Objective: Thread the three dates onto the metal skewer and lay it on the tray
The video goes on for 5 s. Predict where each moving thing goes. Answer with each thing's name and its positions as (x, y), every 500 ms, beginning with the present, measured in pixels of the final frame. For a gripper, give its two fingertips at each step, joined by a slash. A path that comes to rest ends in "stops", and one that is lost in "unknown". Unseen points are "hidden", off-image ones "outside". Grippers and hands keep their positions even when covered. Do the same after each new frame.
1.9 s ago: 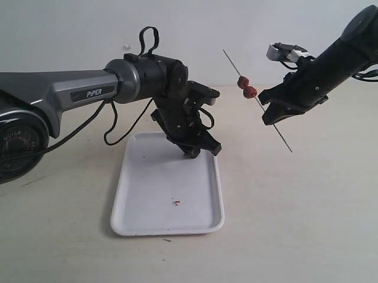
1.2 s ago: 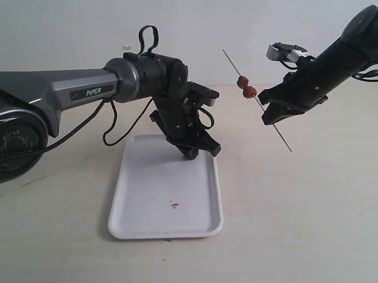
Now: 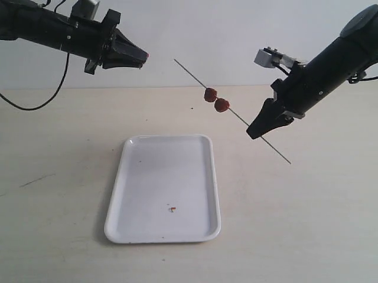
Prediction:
metal skewer: (233, 111) (217, 117) (215, 118) (213, 115) (212, 112) (210, 108) (208, 102) (206, 93) (183, 128) (165, 153) (156, 164)
red date: (221, 105) (207, 112) (205, 113) (203, 110) (203, 108) (199, 101) (195, 90) (198, 85) (177, 113) hidden hidden
red date: (210, 95) (194, 102) (193, 103) (191, 100) (191, 97) (188, 89) (186, 80) (192, 75) (173, 106) hidden hidden
red date: (144, 58) (146, 57) (145, 59) (147, 60) (149, 58) (162, 61) hidden (187, 65) (170, 101) (161, 125) (160, 136)
robot's left gripper: (145, 65)/(149, 60) (147, 63)/(150, 58) (147, 63)/(151, 57) (145, 68)/(149, 63) (151, 65)/(155, 59) (155, 65)/(159, 59) (181, 77)/(186, 72) (171, 82)/(185, 65) (92, 20)/(93, 20) (8, 6)/(8, 6) outside
robot's right gripper: (248, 136)/(248, 136) (236, 142)/(236, 141) (232, 145)/(232, 145) (229, 140)/(229, 139) (229, 139)/(230, 139) (225, 135)/(226, 135) (216, 123)/(216, 123) (214, 119)/(215, 119) (194, 149)/(195, 149) (165, 170)/(166, 170) (147, 181)/(148, 181)

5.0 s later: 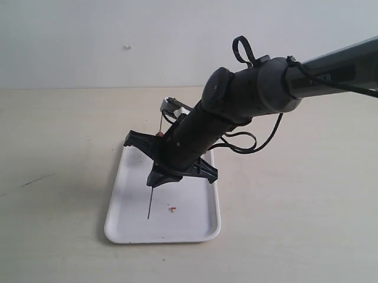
metal skewer: (155, 165) (150, 176) (145, 176) stops
red date: (159, 136) (159, 146) hidden (151, 145) stops
robot's right gripper: (147, 182)/(148, 183) (133, 188)/(160, 199) (139, 159)/(169, 165) (176, 42)/(177, 42) outside outside outside outside stops

